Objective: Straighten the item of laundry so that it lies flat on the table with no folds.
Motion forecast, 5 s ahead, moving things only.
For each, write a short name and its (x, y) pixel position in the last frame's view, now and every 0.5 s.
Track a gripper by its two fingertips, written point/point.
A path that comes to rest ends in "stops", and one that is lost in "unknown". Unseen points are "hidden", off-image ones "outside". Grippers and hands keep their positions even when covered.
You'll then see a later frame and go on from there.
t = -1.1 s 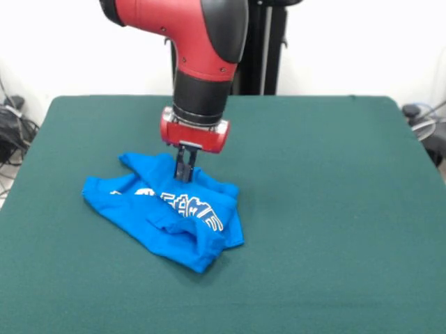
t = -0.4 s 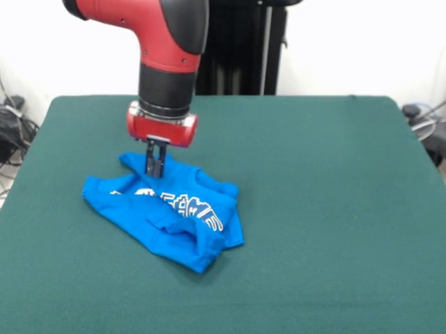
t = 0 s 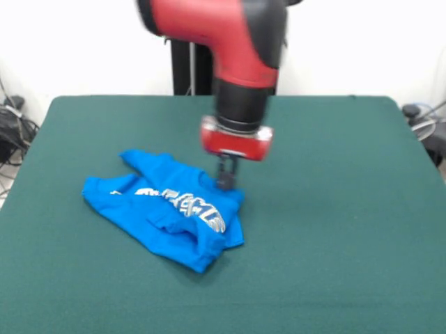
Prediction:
gripper: (222, 188)/(222, 188) (288, 201)/(288, 201) (285, 204)/(285, 204) (284, 204)/(284, 204) (282, 204)/(282, 204) (278, 202)/(278, 202) (210, 183)/(210, 183) (179, 169)/(179, 169) (178, 178)/(178, 178) (177, 189)/(177, 189) (177, 190)/(177, 190)

